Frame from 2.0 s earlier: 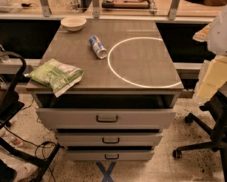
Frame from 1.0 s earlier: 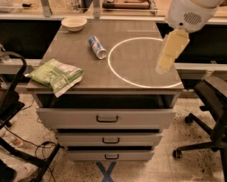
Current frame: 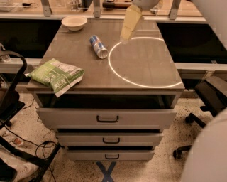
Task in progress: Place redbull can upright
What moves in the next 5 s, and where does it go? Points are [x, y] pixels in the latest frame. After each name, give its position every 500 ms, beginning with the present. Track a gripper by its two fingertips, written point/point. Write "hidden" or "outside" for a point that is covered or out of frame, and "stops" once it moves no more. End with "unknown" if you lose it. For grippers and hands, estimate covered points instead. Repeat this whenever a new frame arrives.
robot gripper with yellow fingers: [124, 42]/[138, 27] [120, 39]/[136, 26] [113, 37]/[131, 24] [103, 36]/[124, 23] [94, 38]/[118, 27] [85, 39]/[113, 30] [80, 44]/[110, 35] [79, 48]/[109, 40] [79, 51]/[109, 42] [79, 53]/[110, 44] [79, 54]/[109, 45]

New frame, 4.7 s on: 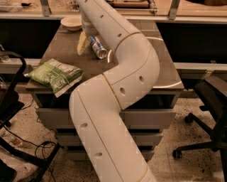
blue and silver Red Bull can: [98, 47] [98, 47] [98, 47] [98, 47] [98, 47] [98, 47] [97, 47] [96, 47] [96, 47] [96, 46] [97, 42]
robot gripper with yellow fingers: [79, 54]/[110, 45] [79, 54]/[109, 45] [79, 54]/[109, 45] [79, 54]/[109, 45] [78, 55]/[109, 45] [78, 55]/[108, 46] [79, 56]/[107, 46] [82, 56]/[105, 47] [88, 54]/[102, 48] [91, 52]/[101, 48] [91, 47]/[101, 42]

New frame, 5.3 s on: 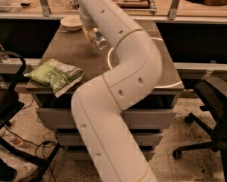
blue and silver Red Bull can: [97, 37] [101, 26] [107, 15] [118, 29] [119, 38] [117, 36] [113, 33] [112, 27] [116, 16] [128, 4] [133, 1]
robot gripper with yellow fingers: [91, 41]/[102, 37] [94, 30]/[107, 26] [101, 18]/[112, 14] [111, 33]/[121, 27] [113, 41]/[122, 34] [111, 40]/[121, 34] [108, 38]/[118, 33] [107, 31]/[118, 26] [109, 21]/[122, 15] [121, 10]/[134, 4] [125, 5]/[139, 0]

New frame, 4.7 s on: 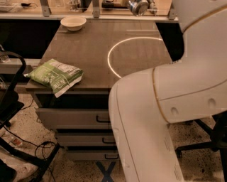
blue and silver Red Bull can: [133, 1] [133, 0] [134, 0] [140, 4] [153, 8] [153, 10] [154, 15] [156, 19] hidden [162, 34] [165, 36]
robot gripper with yellow fingers: [125, 6]/[139, 0] [126, 5]/[140, 0] [126, 4]/[141, 0] [132, 7]/[147, 3] [144, 10]/[159, 6] [144, 12]/[159, 8] [145, 18]/[160, 13] [147, 27]/[162, 21] [151, 35]/[164, 30] [152, 38]/[165, 32] [156, 38]/[168, 33]

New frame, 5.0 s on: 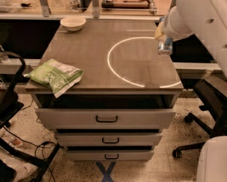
blue and silver Red Bull can: [165, 36] [166, 33] [163, 33] [159, 33] [161, 31] [164, 30] [165, 31] [165, 32] [163, 35] [160, 39] [157, 43]
robot gripper with yellow fingers: [156, 38]/[168, 33] [156, 35]/[168, 31] [153, 34]/[164, 33] [150, 33]/[160, 35] [152, 30]/[160, 33] [155, 29]/[161, 31] [157, 32]/[162, 31] [158, 33]/[162, 32] [156, 36]/[160, 34] [153, 41]/[157, 37] [150, 45]/[154, 41]

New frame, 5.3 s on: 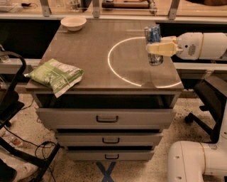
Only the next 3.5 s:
blue and silver Red Bull can: [154, 45] [153, 49] [151, 53] [149, 54] [148, 55] [147, 58] [148, 59] [149, 59]
robot gripper with yellow fingers: [146, 48]/[151, 42] [145, 53]/[150, 45] [144, 57]/[149, 49] [141, 57]/[146, 50] [140, 58]/[145, 51] [139, 60]/[145, 53] [140, 63]/[148, 55] [140, 63]/[148, 55]

